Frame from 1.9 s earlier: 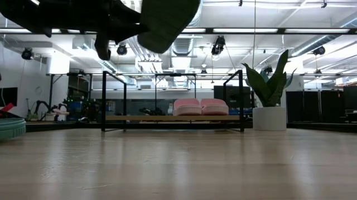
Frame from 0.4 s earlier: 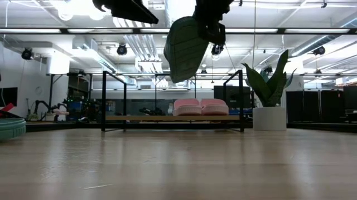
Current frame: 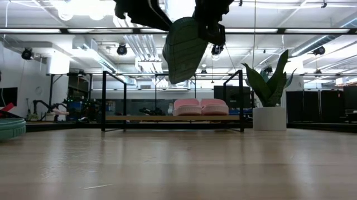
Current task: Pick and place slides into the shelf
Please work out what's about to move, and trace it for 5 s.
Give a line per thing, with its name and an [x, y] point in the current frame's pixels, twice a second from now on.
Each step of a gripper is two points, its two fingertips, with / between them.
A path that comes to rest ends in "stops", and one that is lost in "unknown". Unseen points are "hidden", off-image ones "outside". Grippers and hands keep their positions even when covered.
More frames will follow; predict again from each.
green slide sandal: [186, 50] [187, 52] [184, 49] [182, 45] [173, 50] [163, 57] [155, 65] [155, 81] [156, 97] [157, 105] [161, 106]
robot's left gripper: [171, 25]/[169, 28] [173, 35]/[172, 41] [171, 36]/[170, 44] [169, 36]/[169, 42] [169, 38]/[169, 38] [152, 40]/[152, 40] [146, 56]/[146, 56] [150, 80]/[150, 80] [150, 92]/[150, 92] [152, 96]/[152, 96] [158, 98]/[158, 102]
robot's right gripper: [191, 27]/[191, 27] [189, 28]/[189, 28] [185, 26]/[185, 26] [179, 18]/[179, 18] [180, 15]/[180, 15] [203, 8]/[204, 6] [217, 3]/[218, 2] [224, 6]/[225, 6] stops

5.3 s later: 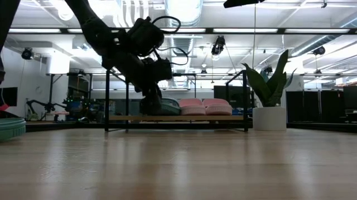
green slide sandal: [7, 128] [7, 128] [7, 128] [7, 128] [7, 128] [7, 128] [6, 126] [6, 114] [5, 70] [35, 48] [66, 26]
robot's left gripper: [159, 94]/[161, 102] [157, 75]/[159, 81] [128, 51]/[125, 39] [32, 64]/[23, 43] outside outside outside outside outside outside outside
robot's right gripper: [224, 7]/[225, 6] [224, 6]/[225, 6] outside [199, 4]/[199, 4] [197, 1]/[197, 2] [197, 1]/[197, 2] [197, 1]/[197, 1] [197, 1]/[197, 1] outside outside [151, 6]/outside

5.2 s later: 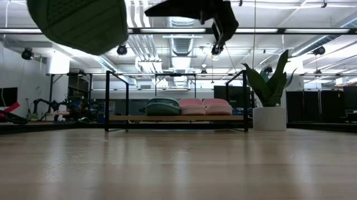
green slide sandal: [78, 18] [82, 17] [85, 16] [98, 16] [117, 12] [117, 6] [128, 20] [135, 26] [139, 30] [141, 32] [142, 35]
robot's left gripper: outside outside outside outside outside outside outside outside [133, 11]/[126, 9] [132, 7]/[125, 5] [138, 14]/[134, 19]
robot's right gripper: [146, 13]/outside outside outside outside outside outside [148, 1]/outside [143, 7]/[142, 3] [144, 10]/[143, 6] [145, 18]/[145, 14] [144, 16]/[143, 12]

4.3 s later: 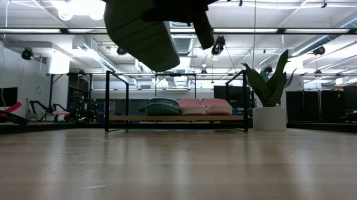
green slide sandal: [141, 31] [141, 34] [142, 36] [143, 38] [137, 42] [131, 52] [131, 76] [129, 68] [130, 72] [130, 76] [129, 79]
robot's left gripper: [133, 11]/[125, 9] [136, 11]/[130, 13] [139, 18]/[136, 22] [138, 18]/[138, 18] [135, 8]/[135, 8] [133, 35]/[133, 35] [133, 61]/[133, 61] [131, 56]/[131, 56] [128, 72]/[128, 72] [137, 58]/[137, 58] [131, 62]/[131, 62]
robot's right gripper: [144, 14]/[143, 11] [144, 17]/[143, 13] [141, 12]/[140, 9] [141, 6]/outside [159, 2]/outside outside [213, 15]/[209, 11] stops

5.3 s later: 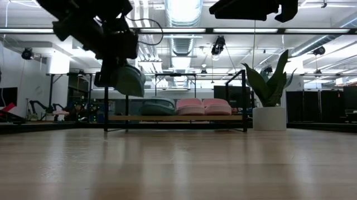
green slide sandal: [127, 81] [125, 92] [124, 94] [123, 92] [122, 94] [122, 101] [123, 103] [125, 103] [128, 103] stops
robot's left gripper: [126, 66]/[126, 66] [123, 80]/[123, 80] [120, 85]/[120, 85] [122, 76]/[122, 76] [120, 80]/[120, 80] [121, 99]/[121, 99] [120, 99]/[120, 99] [126, 96]/[125, 100] [130, 80]/[128, 92] [134, 83]/[132, 95] [133, 91]/[133, 92]

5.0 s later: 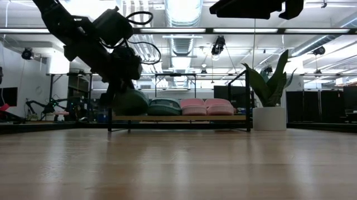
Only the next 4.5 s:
robot's left gripper: [133, 91]/[133, 92] [129, 99]/[129, 99] [137, 93]/[136, 95] [135, 81]/[131, 91] [137, 38]/[132, 36] [110, 31]/[110, 31] [90, 43]/[90, 43] [85, 52]/[85, 52] stops
robot's right gripper: [216, 14]/[210, 11] [216, 14]/[210, 11] [217, 16]/[211, 13] [216, 15]/[211, 13] [215, 13]/[210, 11] [215, 12]/[210, 11] [215, 11]/[210, 10] [214, 2]/[210, 8] [206, 25]/[204, 29] [234, 38]/[234, 38]

